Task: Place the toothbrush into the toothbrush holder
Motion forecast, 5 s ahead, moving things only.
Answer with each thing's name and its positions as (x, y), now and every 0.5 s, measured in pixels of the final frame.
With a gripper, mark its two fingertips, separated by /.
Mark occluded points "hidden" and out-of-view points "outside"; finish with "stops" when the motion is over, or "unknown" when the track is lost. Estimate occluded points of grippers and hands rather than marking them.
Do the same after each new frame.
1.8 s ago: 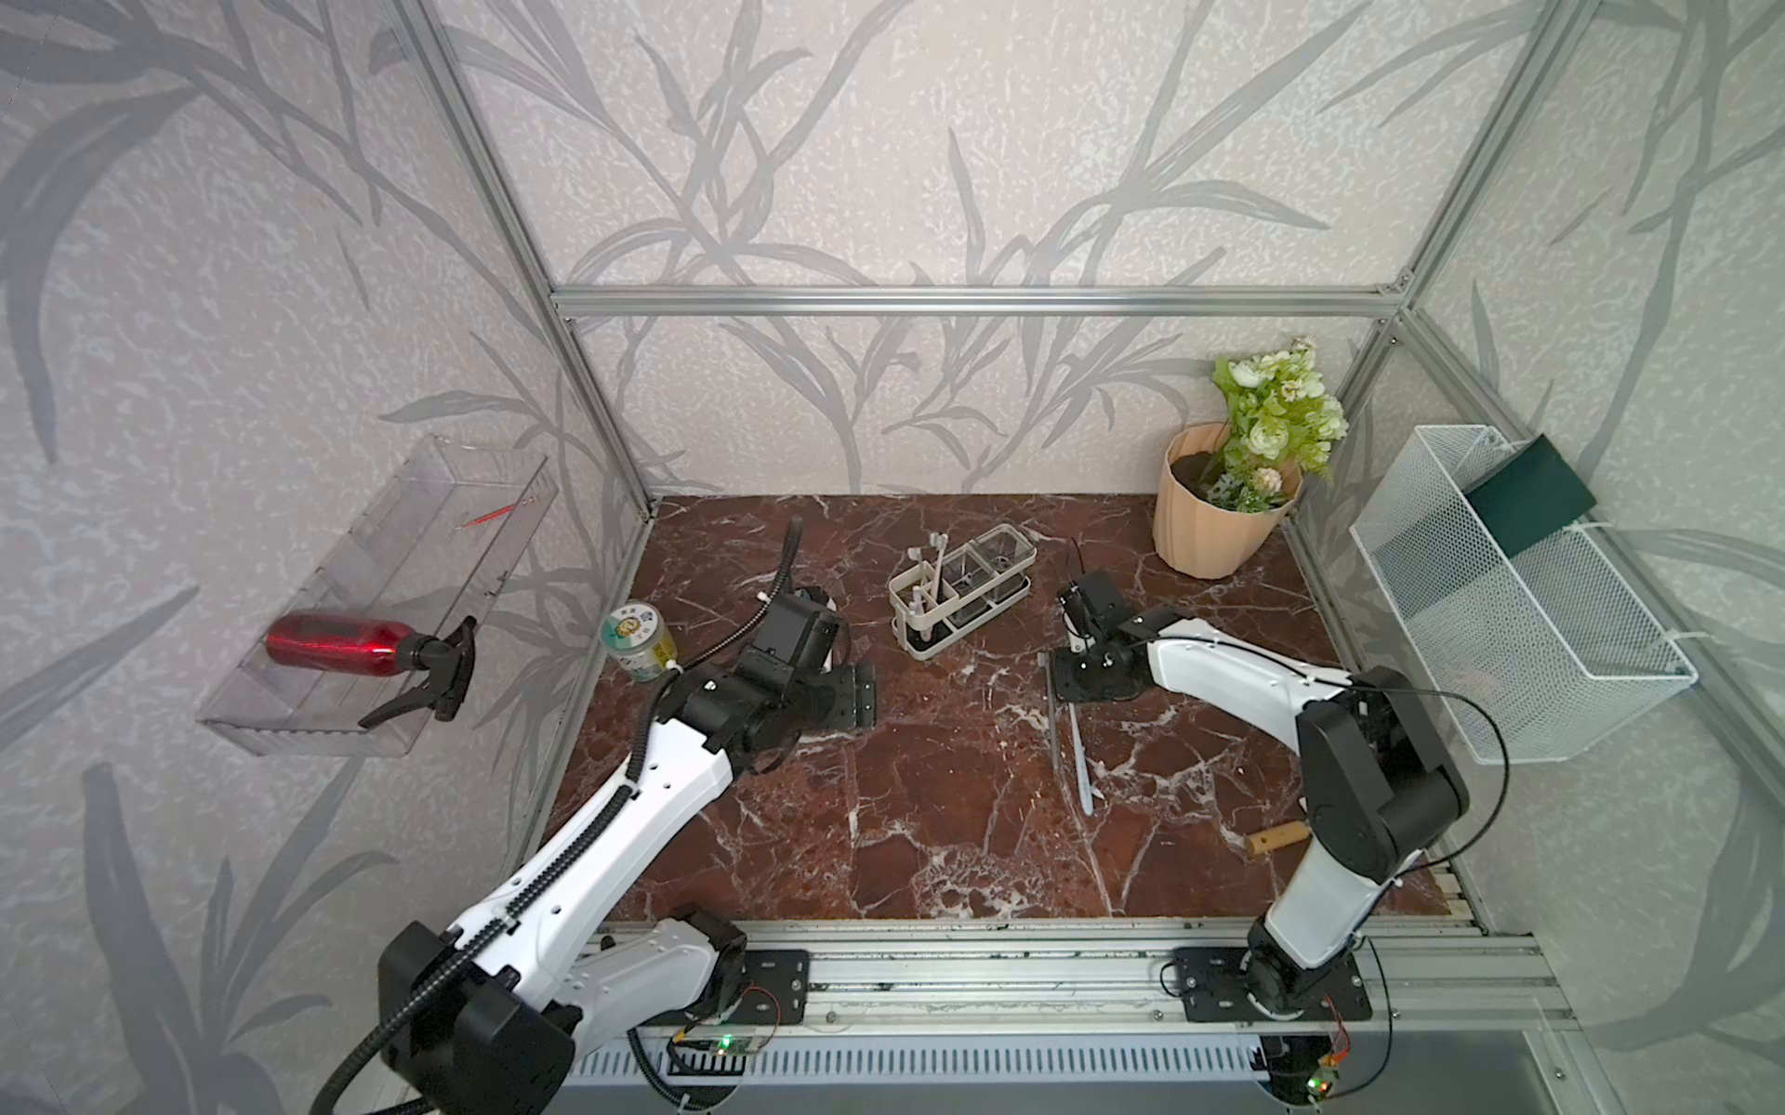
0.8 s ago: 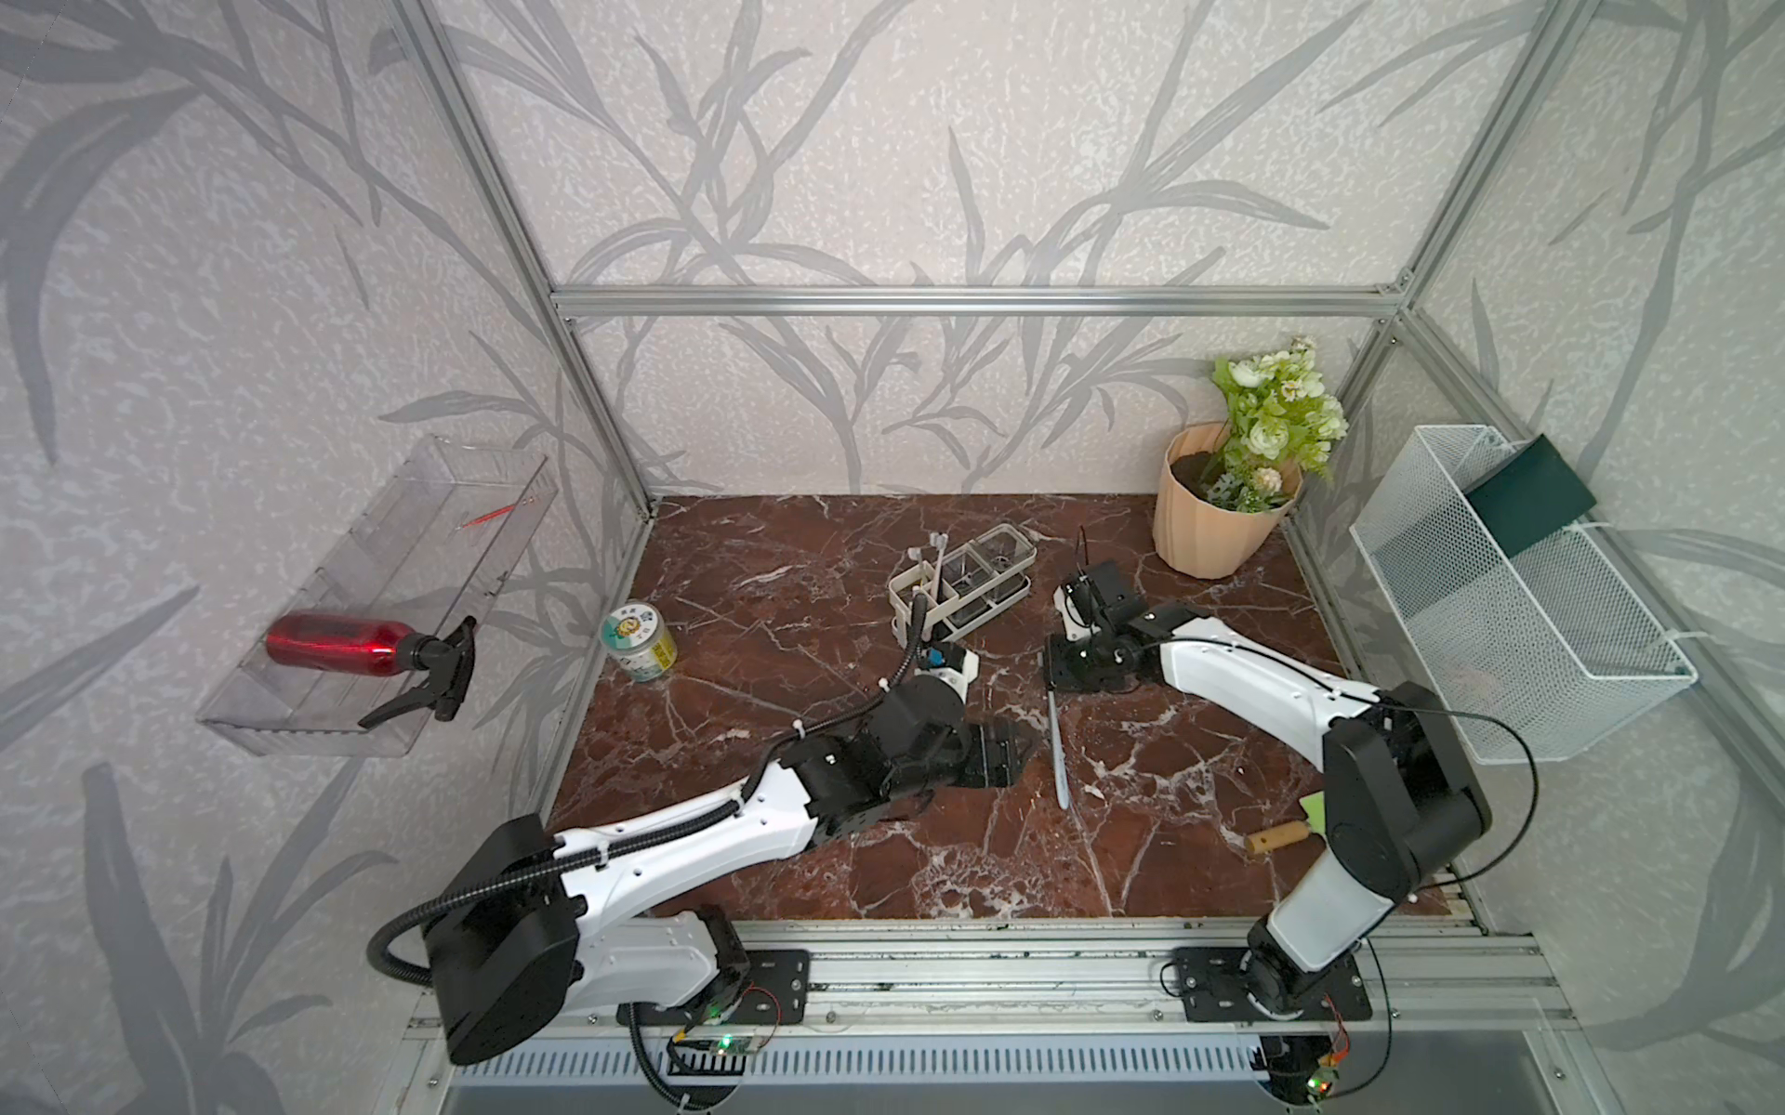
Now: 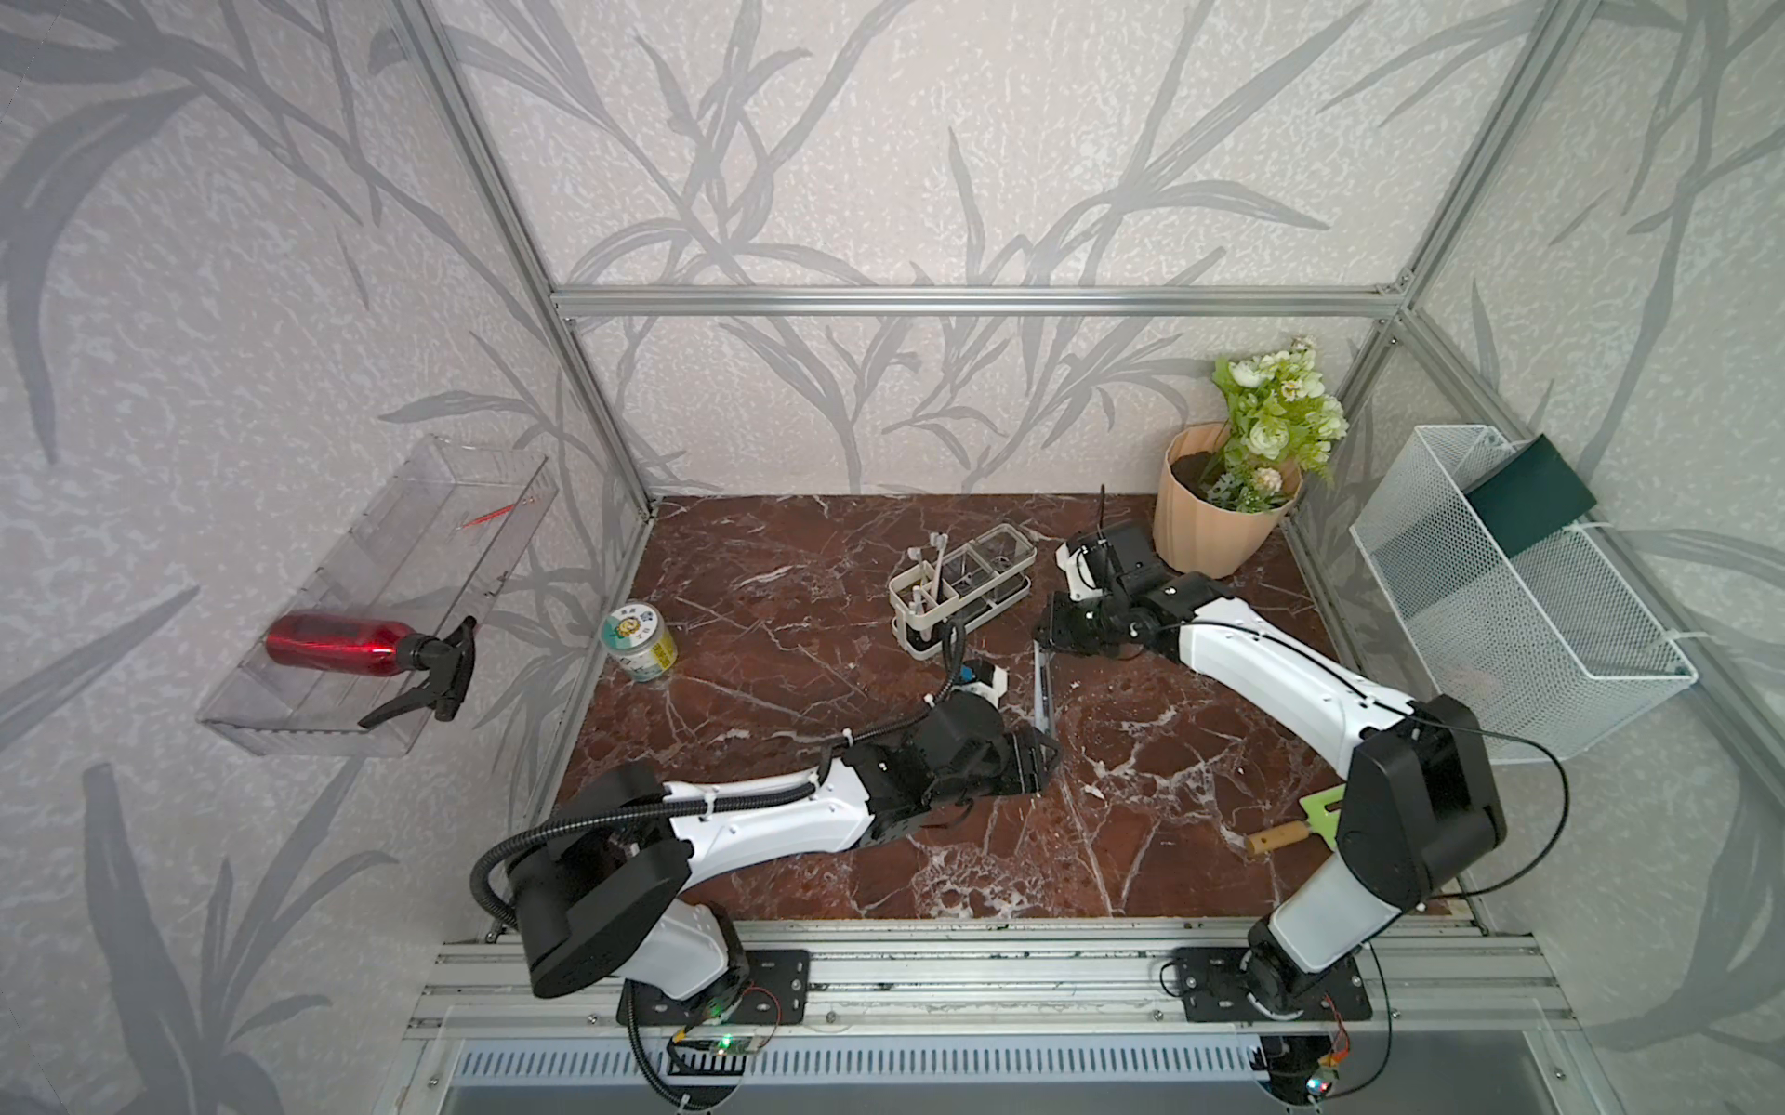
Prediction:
light blue toothbrush: (1040, 702) (1036, 704) (1032, 705) (1027, 705) (1002, 719) (986, 725) (975, 728) (967, 730) (961, 730) stops
left gripper: (1054, 741)/(1049, 783) (1047, 739)/(1042, 780) (1040, 736)/(1035, 778) (1029, 745)/(1025, 767) (995, 763)/(990, 777) (972, 768)/(968, 780) (954, 769)/(952, 780) (944, 766)/(941, 777) (936, 763)/(933, 774) stops
right gripper: (1035, 641)/(1043, 647) (1029, 640)/(1039, 647) (1024, 638)/(1035, 647) (1021, 636)/(1037, 649) (1025, 638)/(1042, 654) (1008, 659)/(1028, 675) (988, 681)/(1011, 695) (981, 683)/(1003, 697) (978, 683)/(1001, 700) (974, 683)/(997, 700) (964, 693)/(985, 708)

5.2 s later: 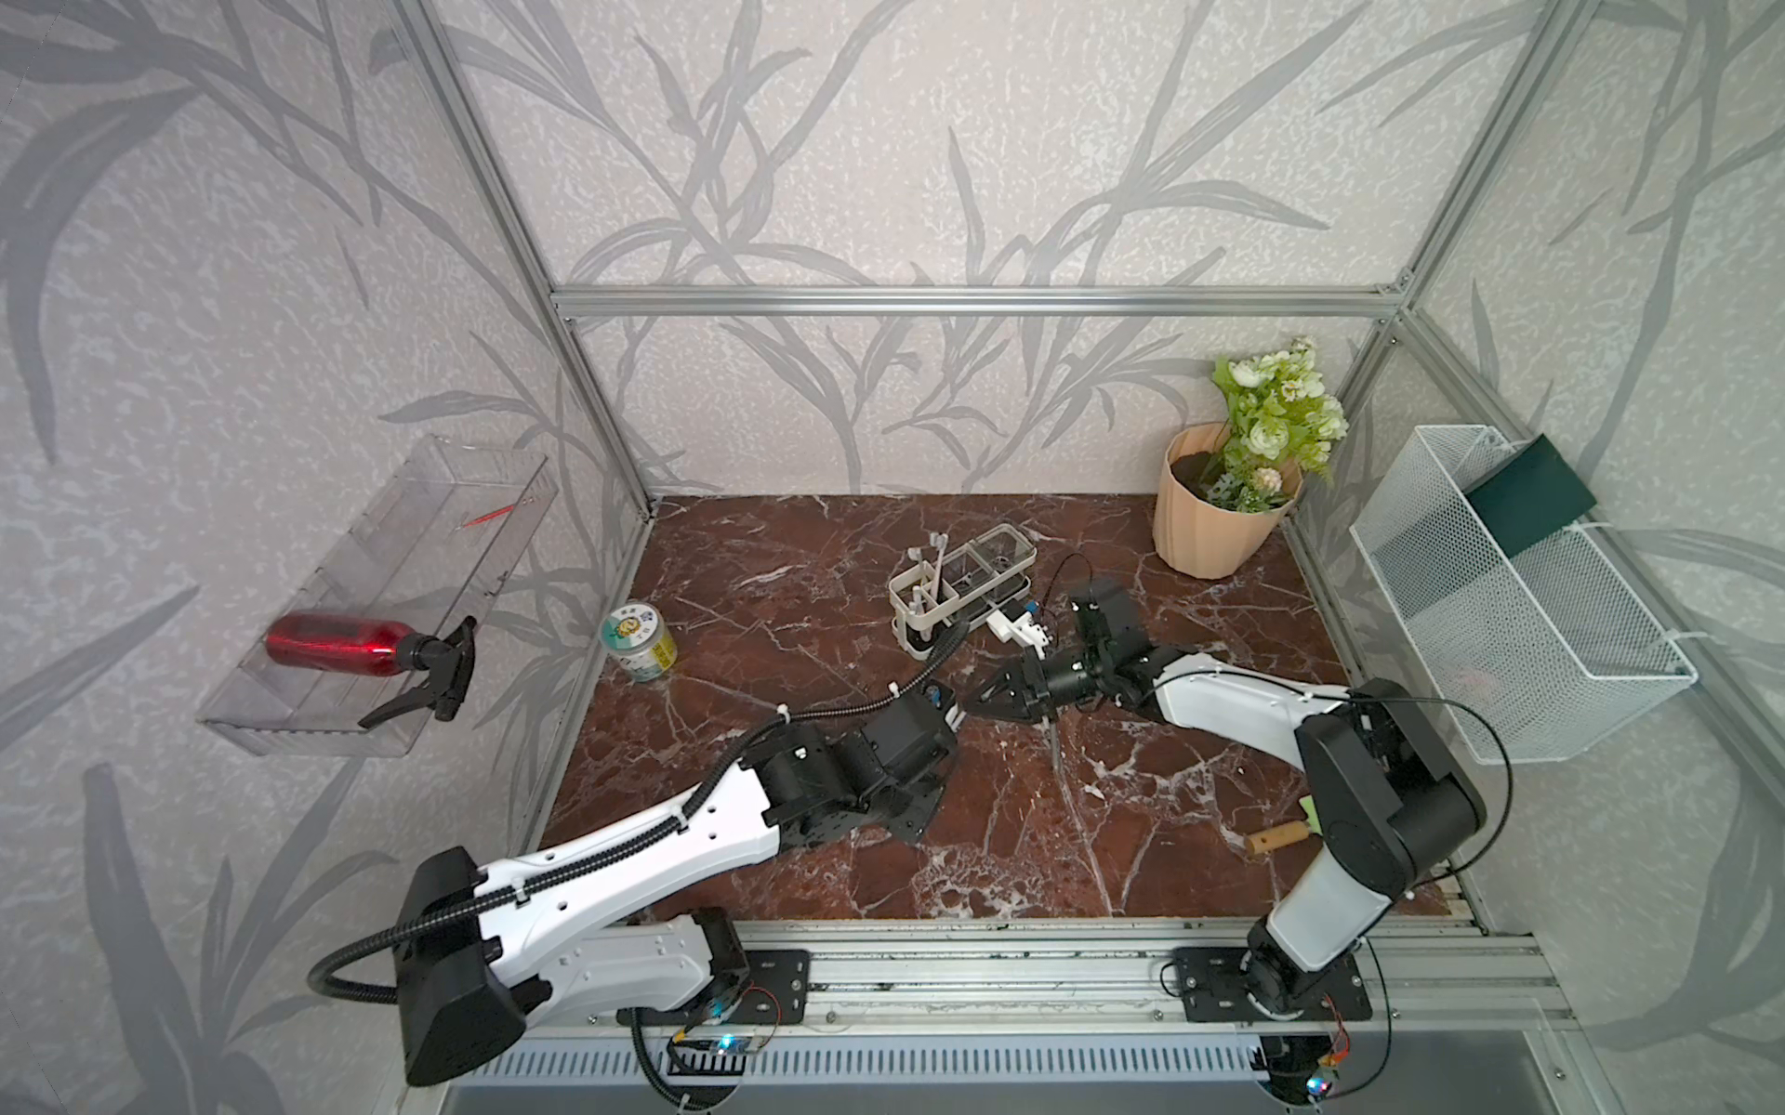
light blue toothbrush: (951, 725) (951, 725) (952, 725) (954, 725) (948, 691) (932, 594) (898, 563) (912, 560) (904, 561) (908, 579) (911, 587)
left gripper: (929, 761)/(926, 772) (929, 761)/(926, 772) (928, 760)/(929, 775) (926, 758)/(931, 777) (891, 739)/(905, 773) (831, 691)/(831, 733) (817, 689)/(820, 730) stops
right gripper: (959, 700)/(979, 714) (968, 689)/(976, 697) (968, 687)/(976, 696) (968, 686)/(976, 694) (963, 645)/(972, 653) (946, 544)/(954, 552) (895, 516)/(906, 521) (901, 530)/(912, 532) (892, 529)/(903, 532) (890, 555)/(901, 558) (892, 567)/(903, 570)

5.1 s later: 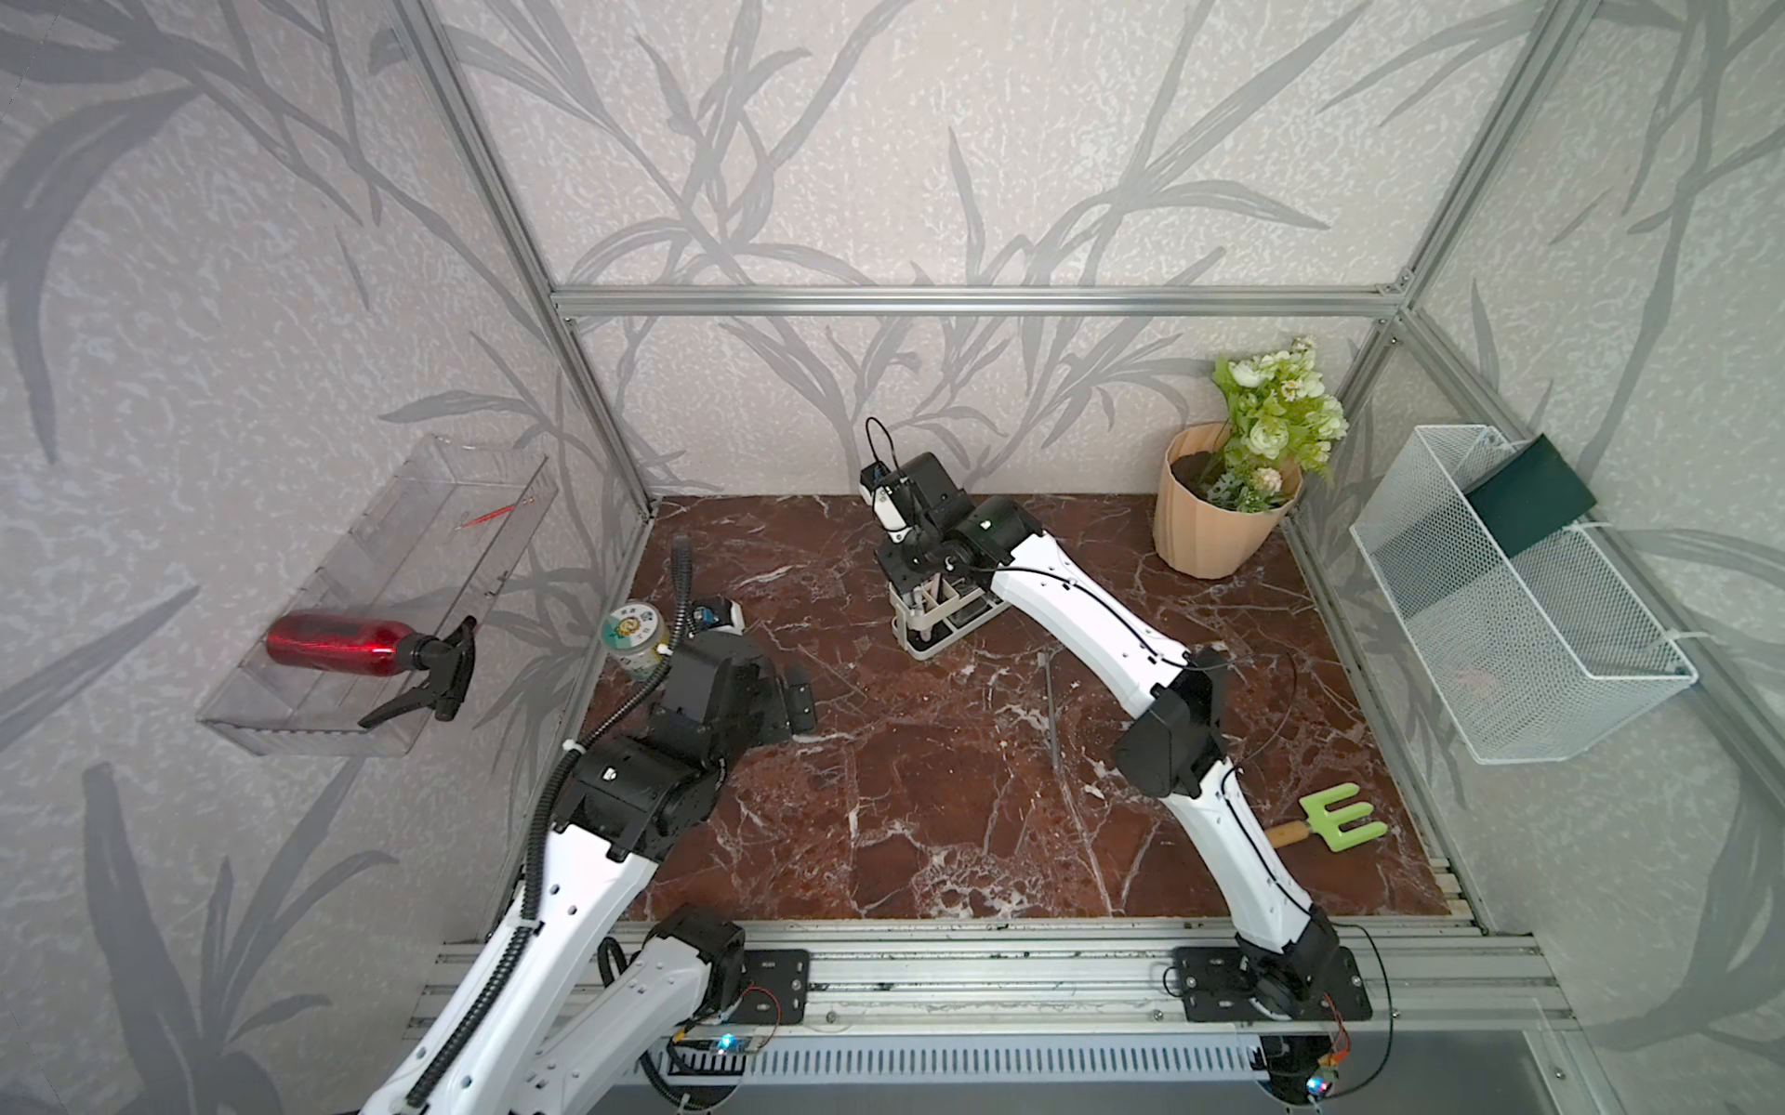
right gripper: (892, 569)/(904, 571) (892, 571)/(906, 571) (892, 571)/(914, 575) (892, 571)/(923, 580) (1001, 597)/(1018, 630) (1026, 647)/(1054, 658) (1030, 662)/(1059, 670) (1033, 673)/(1062, 678) (1036, 676)/(1061, 680) (1043, 679)/(1058, 680) (1035, 680)/(1046, 681)

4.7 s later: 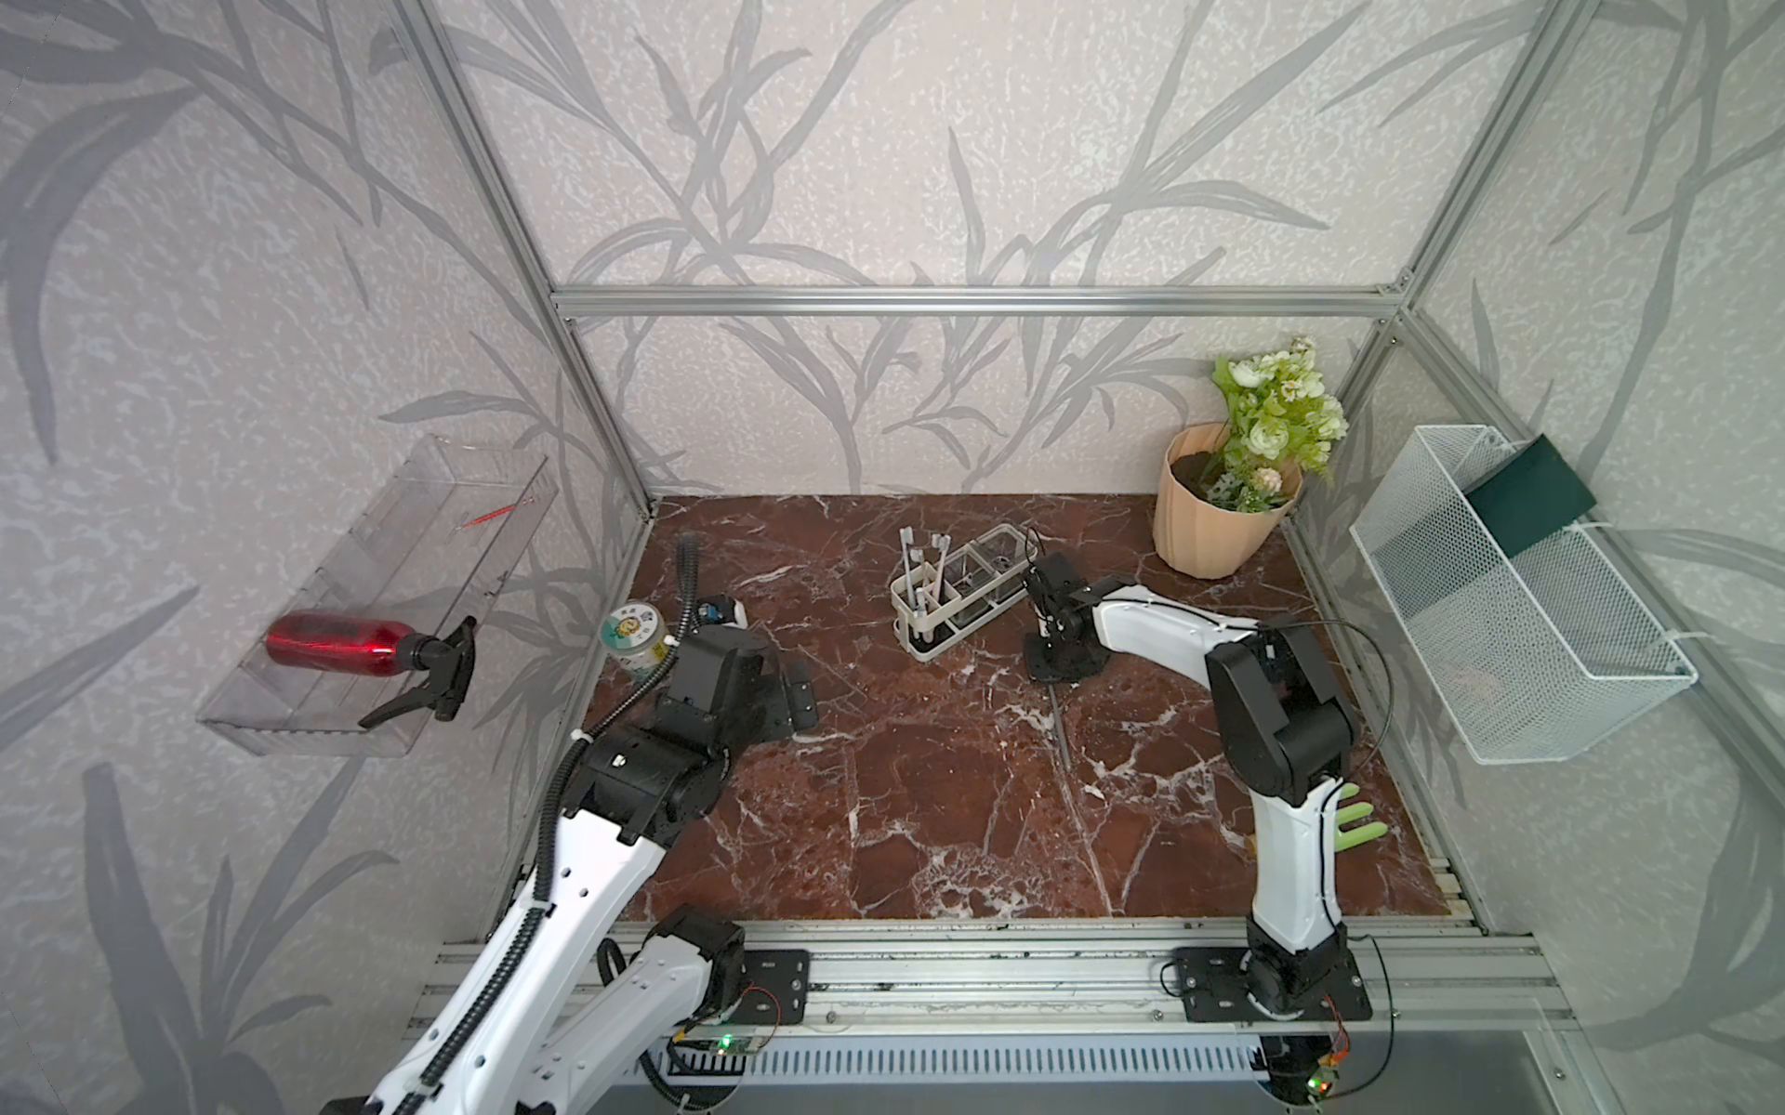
grey toothbrush: (1057, 716) (1043, 720) (1026, 727) (985, 739) (956, 752) (946, 765) (938, 773) stops
left gripper: (809, 686)/(814, 728) (811, 686)/(816, 728) (827, 677)/(832, 719) (860, 655)/(869, 692) (877, 653)/(889, 685) (880, 668)/(893, 698) (881, 679)/(894, 706) (881, 683)/(892, 708) stops
right gripper: (1046, 680)/(1057, 680) (1028, 680)/(1039, 682) (1007, 678)/(1017, 685) (958, 686)/(967, 694) (925, 700)/(933, 708) (913, 714)/(922, 722) (904, 723)/(912, 731) stops

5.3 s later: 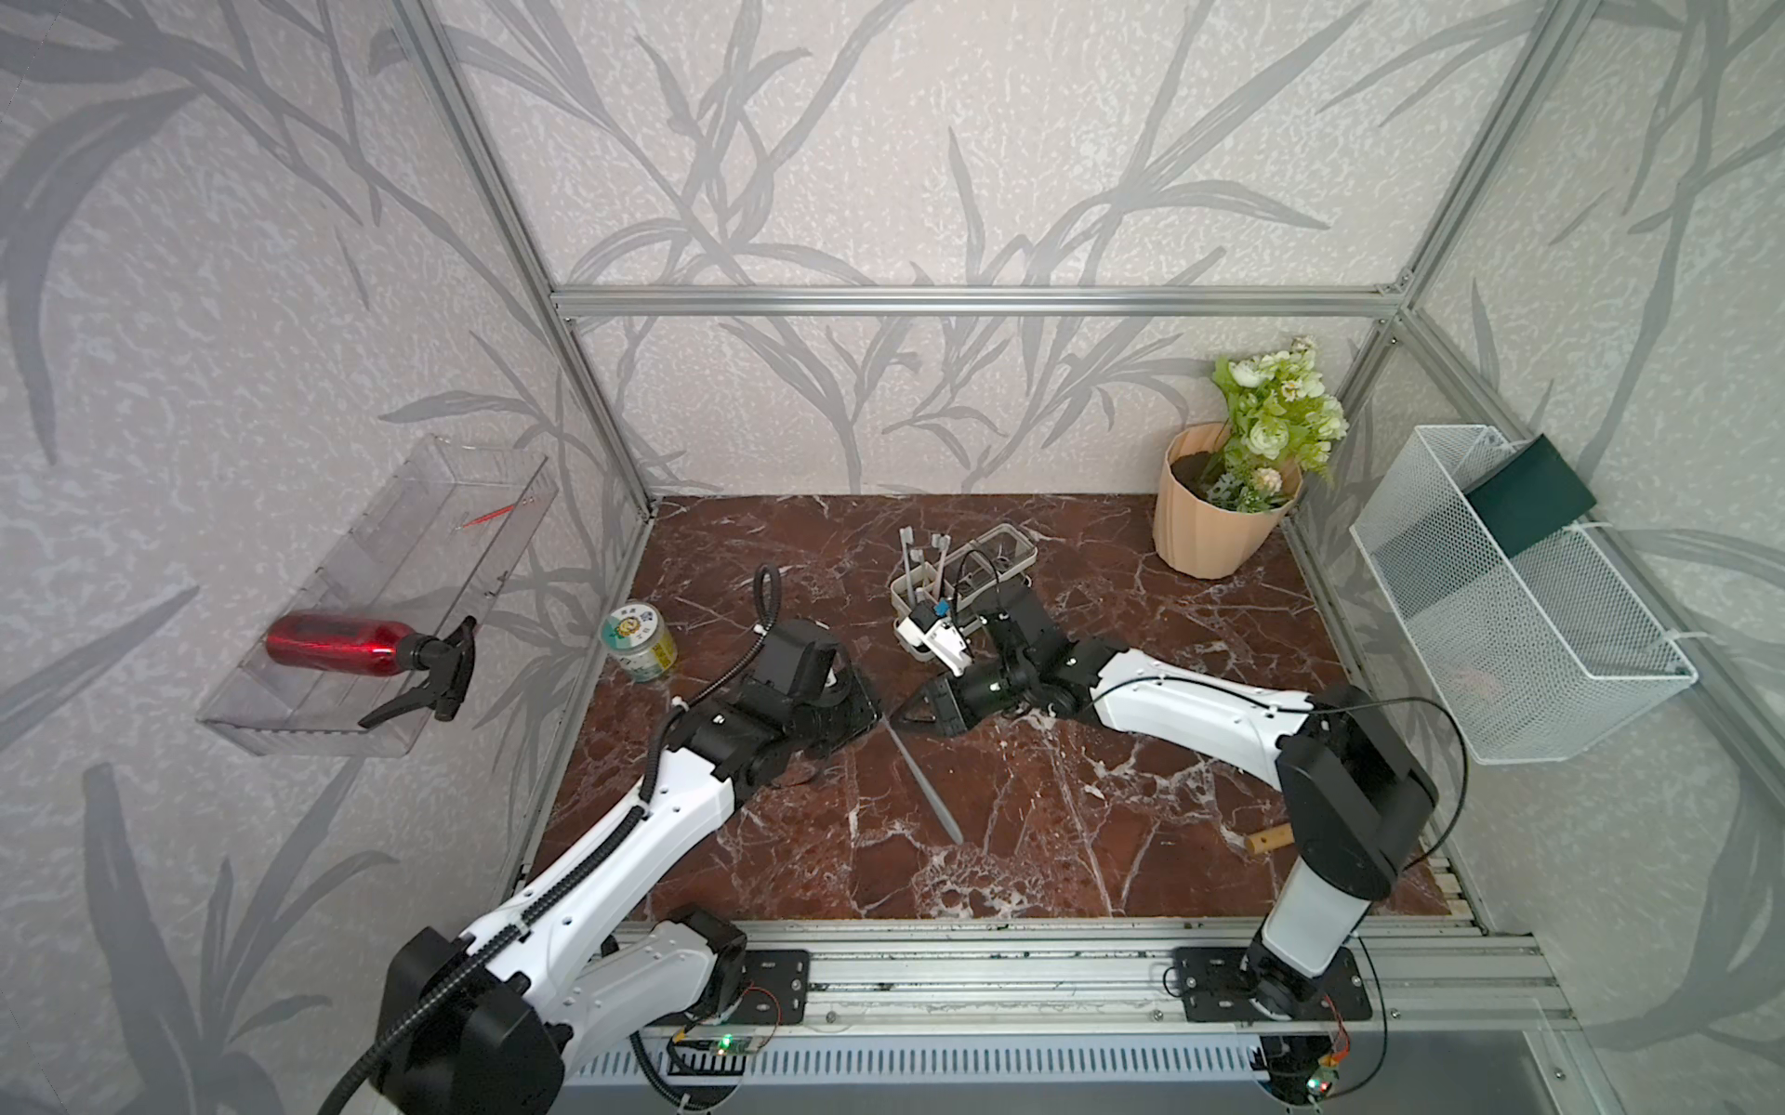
grey toothbrush: (918, 772) (895, 750) (876, 648) (882, 594) (897, 571) (904, 571) (908, 583) hidden hidden hidden hidden
left gripper: (873, 700)/(881, 711) (859, 686)/(867, 697) (857, 600)/(865, 608) (874, 555)/(882, 560) (891, 532)/(900, 538) (899, 535)/(908, 541) (906, 548)/(915, 554) (912, 559)/(921, 565) (918, 566)/(927, 572) stops
right gripper: (890, 714)/(912, 733) (920, 705)/(954, 728) (976, 729)/(1020, 767) (996, 744)/(1038, 792) (994, 745)/(1036, 793) (987, 750)/(1031, 797) stops

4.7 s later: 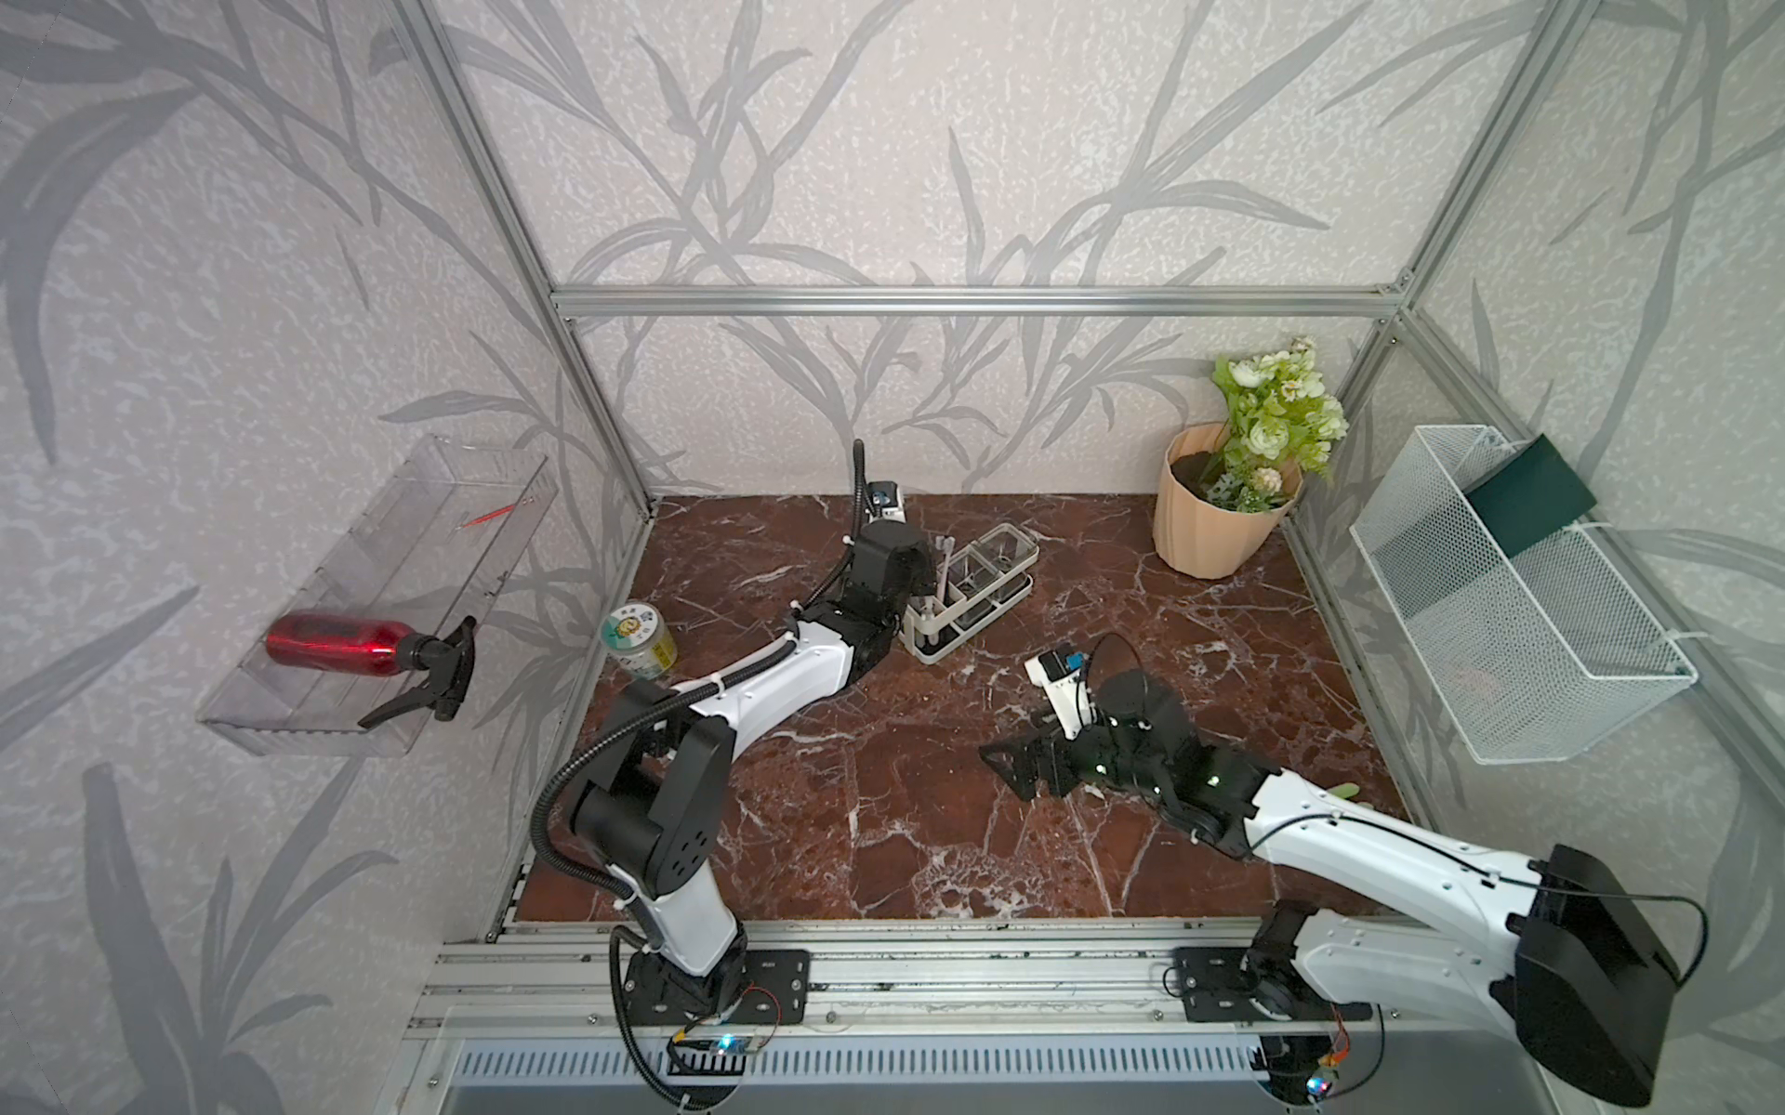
left gripper: (920, 571)/(929, 577) (918, 567)/(931, 586) (909, 517)/(920, 561) (855, 557)/(857, 606) (804, 603)/(798, 649) (780, 617)/(775, 661) (772, 633)/(771, 674) (758, 644)/(768, 681) stops
right gripper: (979, 750)/(1024, 800) (979, 750)/(1024, 800) (995, 739)/(1035, 791) (1093, 688)/(1112, 732) (1155, 665)/(1161, 702) stops

